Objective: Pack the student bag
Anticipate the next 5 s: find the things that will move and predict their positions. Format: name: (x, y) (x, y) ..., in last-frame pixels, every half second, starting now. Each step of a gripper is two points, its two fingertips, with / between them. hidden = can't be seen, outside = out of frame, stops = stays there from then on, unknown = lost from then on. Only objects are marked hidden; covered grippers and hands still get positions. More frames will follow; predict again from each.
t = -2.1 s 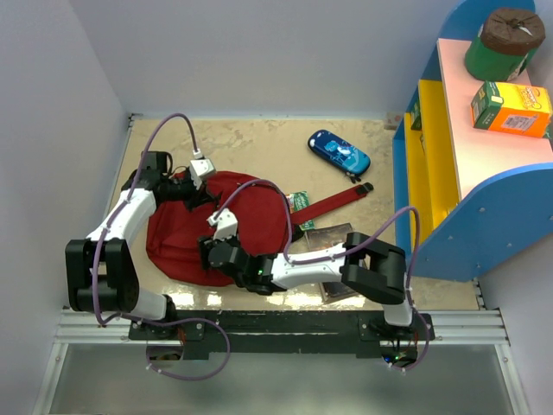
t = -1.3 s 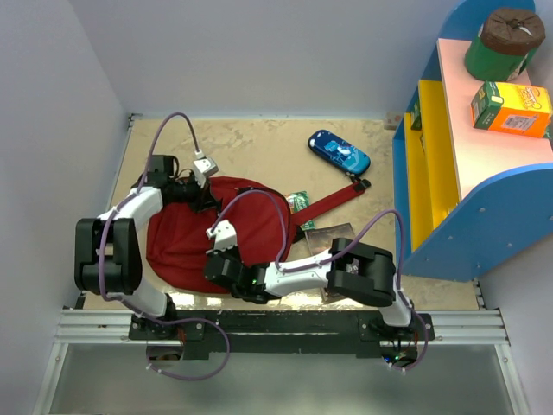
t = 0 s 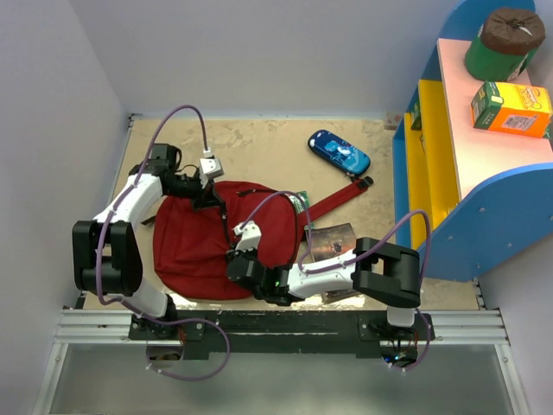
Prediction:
red backpack: (226, 240) (227, 238) (225, 232) (222, 227) (222, 227) (222, 227) (224, 229) (227, 231) (230, 233) (233, 231) (235, 229)
robot's left gripper: (223, 202)/(223, 202) (222, 197)/(222, 197) (220, 192)/(220, 192) (220, 210)/(220, 210) (214, 209)/(214, 209) (211, 222)/(211, 222) (223, 227)/(223, 227) (225, 228)/(225, 228) (224, 230)/(224, 230) (223, 235)/(223, 235) (225, 221)/(225, 221)
robot's right gripper: (226, 257)/(226, 257) (229, 255)/(229, 255) (226, 247)/(242, 242) (221, 222)/(235, 219) (230, 228)/(230, 228) (247, 247)/(247, 247) (224, 181)/(240, 181) (233, 198)/(247, 198) (248, 205)/(249, 205) (257, 202)/(260, 202) (238, 205)/(258, 204)

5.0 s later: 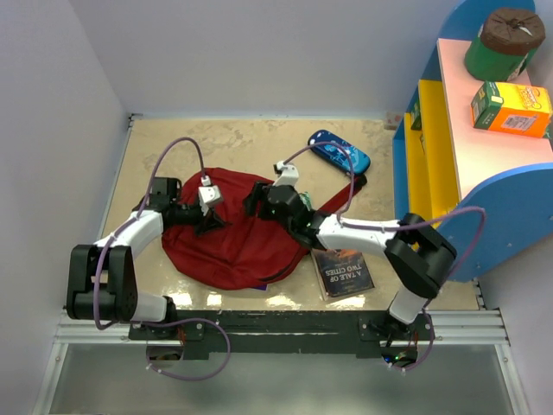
red backpack: (235, 229) (232, 227) (232, 227) (228, 234) (224, 240) (224, 240) (225, 237) (223, 229) (220, 215) stops
robot's left gripper: (224, 224)/(224, 224) (226, 212)/(226, 212) (226, 214)/(226, 214) (229, 210)/(229, 210) (234, 189)/(234, 189) (201, 176)/(216, 196) (164, 215)/(182, 231) (186, 188)/(187, 189) (186, 172)/(195, 178) (220, 184)/(231, 202) (221, 197)/(232, 213)
robot's right gripper: (243, 202)/(262, 202) (222, 259)/(242, 252) (213, 253)/(232, 247) (222, 253)/(222, 253) (219, 265)/(220, 265) (234, 203)/(255, 201) (271, 213)/(290, 210) (278, 213)/(278, 213) (253, 220)/(270, 217) (262, 192)/(276, 184) (262, 188)/(272, 178)

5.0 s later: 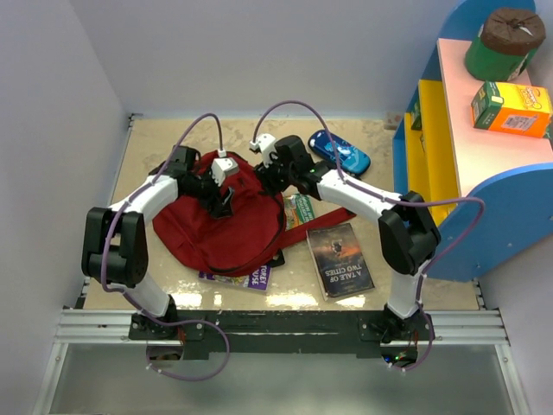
robot's left gripper: (221, 197)/(232, 213) (219, 200)/(231, 216) (218, 201)/(230, 217) (218, 202)/(230, 218) (218, 164)/(233, 185) (246, 177)/(252, 196) (257, 190)/(258, 193) (251, 183)/(251, 183) (247, 181)/(251, 185) (250, 185)/(256, 204) (250, 209)/(253, 227)
robot's right gripper: (262, 188)/(273, 177) (263, 199)/(273, 187) (261, 200)/(266, 193) (266, 194)/(266, 194) (263, 191)/(263, 191) (264, 192)/(264, 192) (273, 194)/(273, 194) (277, 212)/(277, 212) (264, 228)/(264, 228) (258, 237)/(264, 233) (257, 231)/(265, 225)

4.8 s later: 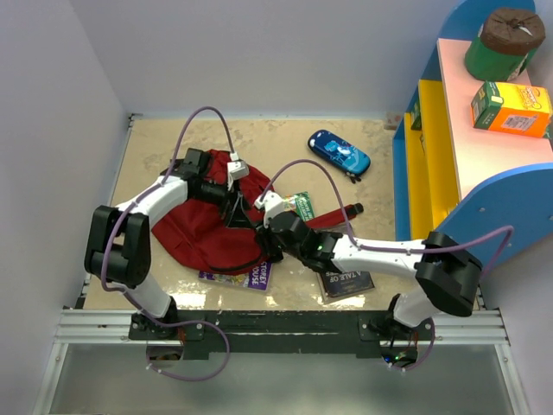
red backpack: (213, 213) (215, 213) (215, 213) (214, 213) (214, 213) (214, 213) (214, 213) (213, 211) (210, 205) (209, 200) (209, 199)
robot's left gripper: (251, 208)/(255, 225) (247, 203)/(250, 226) (256, 212)/(254, 239) (263, 227)/(265, 248) (262, 227)/(265, 244) (266, 234)/(266, 236) (265, 235)/(265, 235) (265, 234)/(265, 234) (240, 246)/(240, 246) (198, 245)/(198, 245) (194, 256)/(194, 256)
robot's right gripper: (255, 238)/(263, 232) (270, 206)/(279, 201) (276, 205)/(286, 202) (277, 206)/(286, 202) (279, 208)/(288, 205) (281, 208)/(290, 205) (273, 214)/(283, 212) (271, 211)/(271, 211) (270, 196)/(270, 196) (269, 194)/(270, 194) (261, 192)/(271, 190)

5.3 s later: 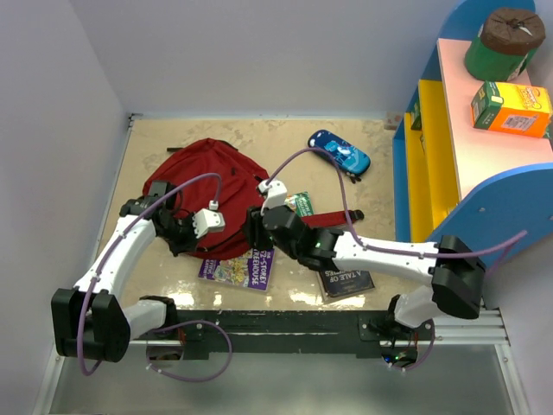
robot's left gripper: (195, 250)/(195, 250) (195, 250)/(195, 250) (195, 250)/(195, 250) (199, 251)/(199, 251) (182, 259)/(182, 259) (167, 231)/(174, 252) (223, 230)/(225, 258) (227, 223)/(231, 248) (229, 229)/(232, 255) (235, 223)/(242, 248) (246, 222)/(254, 248)
robot's right gripper: (243, 225)/(255, 221) (238, 241)/(252, 239) (241, 229)/(255, 231) (238, 229)/(251, 232) (250, 236)/(252, 236) (252, 239)/(256, 239) (250, 239)/(257, 239) (253, 240)/(260, 241) (257, 244)/(263, 245) (258, 249)/(262, 249) (259, 250)/(261, 250)

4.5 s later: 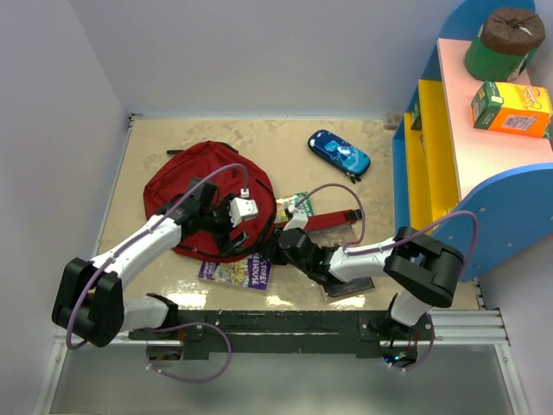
green paperback book: (283, 218) (283, 218) (283, 218) (283, 218) (283, 218) (283, 218) (286, 221) (288, 223) (285, 222) (275, 217) (292, 235)
robot's left gripper: (236, 222)/(243, 248) (246, 221)/(254, 247) (245, 224)/(248, 232) (238, 217)/(238, 217) (217, 186)/(218, 187) (210, 192)/(211, 192) (212, 199)/(212, 199) (212, 200)/(212, 201) (213, 204)/(213, 204) stops
robot's right gripper: (259, 249)/(262, 249) (259, 250)/(261, 250) (260, 251)/(261, 251) (260, 251)/(261, 251) (272, 233)/(294, 236) (299, 184)/(323, 190) (295, 193)/(317, 195) (290, 205)/(310, 206) (293, 206)/(298, 207) (293, 200)/(293, 200) (301, 213)/(301, 213)

